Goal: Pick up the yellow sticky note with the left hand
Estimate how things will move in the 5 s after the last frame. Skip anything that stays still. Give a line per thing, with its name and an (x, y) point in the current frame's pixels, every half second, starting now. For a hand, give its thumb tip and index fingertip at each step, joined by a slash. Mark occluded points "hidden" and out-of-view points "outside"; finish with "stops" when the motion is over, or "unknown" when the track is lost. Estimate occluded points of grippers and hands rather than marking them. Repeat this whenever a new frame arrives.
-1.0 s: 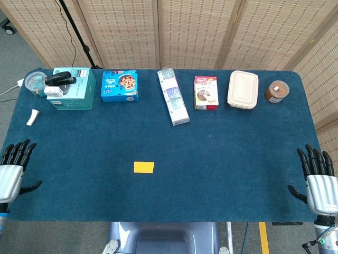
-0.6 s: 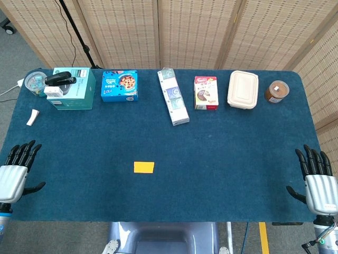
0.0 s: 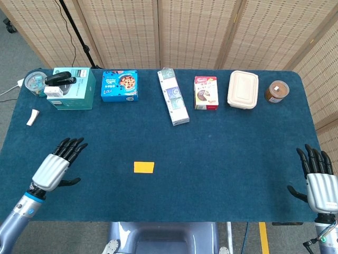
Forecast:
left hand: (80, 179)/(87, 144) (106, 180)/(120, 149) (123, 179)/(139, 152) (128, 177)/(143, 148) (131, 176)/(147, 148) (134, 175)/(151, 147) (136, 173)/(152, 146) (137, 171)/(153, 143) (137, 171)/(148, 152) (137, 170)/(145, 156) (139, 164)/(143, 158)

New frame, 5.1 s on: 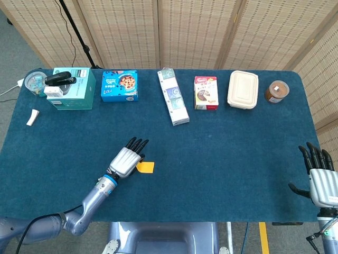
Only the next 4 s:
yellow sticky note: (145, 167) (145, 167) (146, 167) (147, 167) (150, 168) (146, 164) (138, 157) (114, 155) (120, 155)
left hand: (139, 164)/(143, 158) (140, 163)/(143, 159) (141, 163)/(143, 159) (143, 162)/(146, 159) (150, 163)/(153, 159) (148, 159)/(152, 155) (138, 151)/(142, 147) (115, 148)/(118, 144) (118, 148)/(133, 130)

